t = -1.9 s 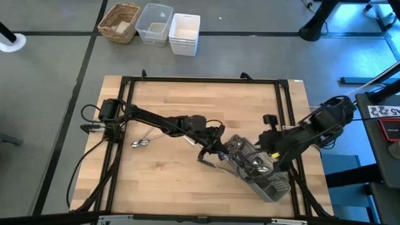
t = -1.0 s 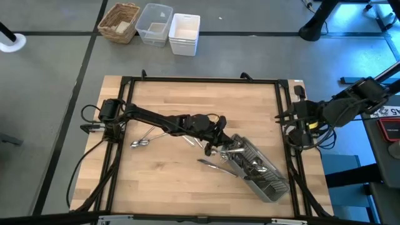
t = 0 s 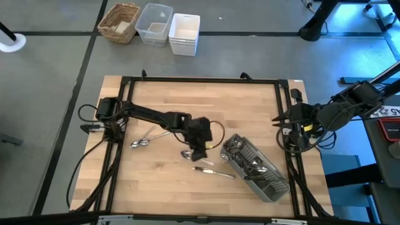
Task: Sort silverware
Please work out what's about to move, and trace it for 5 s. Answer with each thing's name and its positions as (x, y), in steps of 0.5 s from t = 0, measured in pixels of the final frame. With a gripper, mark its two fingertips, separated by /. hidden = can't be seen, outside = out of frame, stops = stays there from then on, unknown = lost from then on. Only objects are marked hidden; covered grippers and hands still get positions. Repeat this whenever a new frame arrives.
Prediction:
silver spoon: (196, 158) (196, 158) (196, 158) (196, 158) (195, 158) (197, 156) (203, 148) (214, 144) (225, 140) (229, 142) (233, 146)
robot's left gripper: (208, 158)/(208, 158) (192, 152)/(192, 154) (182, 153)/(180, 159) (184, 152)/(181, 158) (188, 147)/(185, 152) (189, 146)/(187, 148) (190, 147)/(190, 147) (187, 165)/(187, 165) (210, 150)/(210, 150) (229, 155)/(229, 155) (236, 152)/(236, 152)
robot's right gripper: (273, 125)/(272, 121) (267, 130)/(267, 126) (266, 130)/(266, 126) (266, 130)/(266, 126) (266, 130)/(266, 126) (266, 130)/(266, 126) (266, 130)/(266, 126) (276, 108)/(277, 104) (281, 100)/(282, 97) (268, 119)/(268, 116) (259, 132)/(259, 128)

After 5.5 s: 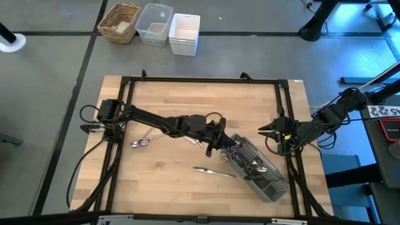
silver spoon: (153, 138) (153, 138) (153, 138) (153, 138) (153, 138) (153, 138) (155, 141) (157, 146) (176, 161) (211, 162) (242, 164)
robot's left gripper: (236, 145)/(236, 144) (234, 143)/(236, 140) (223, 145)/(224, 145) (171, 132)/(174, 135) (152, 134)/(154, 138) (152, 136)/(154, 140) (154, 134)/(155, 137) (161, 144)/(161, 144) (181, 159)/(181, 159) (215, 161)/(215, 161) (246, 165)/(247, 165)
robot's right gripper: (258, 133)/(258, 130) (257, 134)/(257, 131) (248, 138)/(248, 135) (237, 136)/(237, 133) (233, 135)/(233, 132) (233, 134)/(233, 132) (233, 134)/(233, 132) (233, 134)/(233, 131) (234, 135)/(234, 131) (242, 125)/(242, 122) (246, 127)/(246, 124)

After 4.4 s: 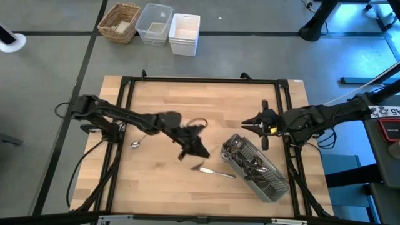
silver spoon: (204, 161) (241, 164) (246, 165) (249, 166) stops
robot's left gripper: (208, 156)/(208, 156) (244, 164)/(245, 164) (244, 162)/(245, 161) (244, 160)/(246, 158) (243, 161)/(246, 157) (246, 159)/(249, 156) (247, 166)/(249, 163) (246, 156)/(247, 155) (253, 134)/(251, 139) (249, 138)/(246, 142) (249, 154)/(246, 158)
robot's right gripper: (241, 126)/(241, 123) (245, 127)/(245, 124) (246, 129)/(246, 125) (246, 129)/(246, 125) (246, 129)/(246, 125) (247, 129)/(247, 126) (255, 133)/(254, 130) (260, 132)/(260, 129) (261, 125)/(261, 122) stops

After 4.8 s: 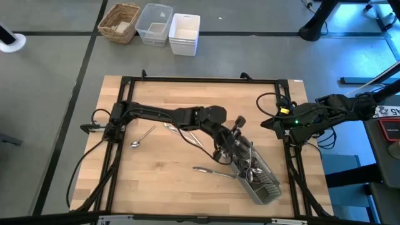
robot's left gripper: (249, 147)/(246, 151) (245, 154)/(242, 158) (239, 154)/(236, 158) (237, 144)/(236, 147) (237, 135)/(237, 136) (237, 139)/(237, 139) (237, 143)/(237, 143) stops
robot's right gripper: (261, 125)/(262, 123) (257, 130)/(258, 129) (257, 138)/(257, 135) (258, 139)/(258, 136) (260, 142)/(258, 135) (258, 141)/(255, 134) (256, 144)/(251, 138) (254, 147)/(249, 142) (254, 150)/(250, 145) (254, 150)/(253, 150) (257, 150)/(256, 150)

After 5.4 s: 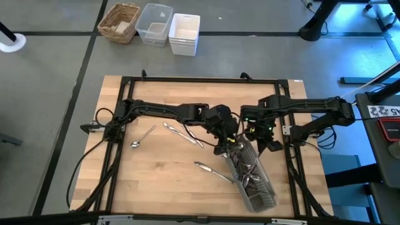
silver spoon: (251, 171) (252, 163) (254, 161) (254, 158) (255, 156) (257, 152) (261, 148) (266, 144) (271, 142) (275, 139) (279, 136)
robot's right gripper: (260, 152)/(260, 152) (260, 146)/(260, 146) (263, 144)/(263, 144) (262, 142)/(262, 142) (262, 143)/(262, 143) (267, 140)/(267, 140) (274, 136)/(274, 136) (281, 134)/(281, 134) (282, 132)/(282, 132) (286, 133)/(286, 133) (297, 133)/(297, 133)

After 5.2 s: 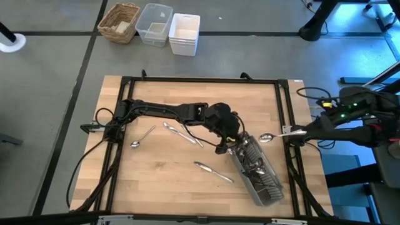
silver spoon: (281, 135) (279, 126) (277, 119) (277, 117) (277, 116) (276, 118) (274, 122) (242, 128) (238, 138) (239, 141) (239, 144)
robot's left gripper: (242, 141)/(242, 142) (255, 125)/(255, 130) (253, 112)/(255, 117) (255, 116)/(258, 120) (257, 114)/(260, 119) (259, 116)/(259, 116) (257, 114)/(257, 114) (241, 123)/(241, 123) (237, 134)/(237, 134) (238, 134)/(238, 134) (240, 142)/(238, 143)
robot's right gripper: (301, 130)/(301, 130) (301, 123)/(301, 123) (299, 119)/(299, 119) (298, 115)/(298, 115) (298, 115)/(298, 115) (298, 115)/(298, 115) (298, 116)/(298, 114) stops

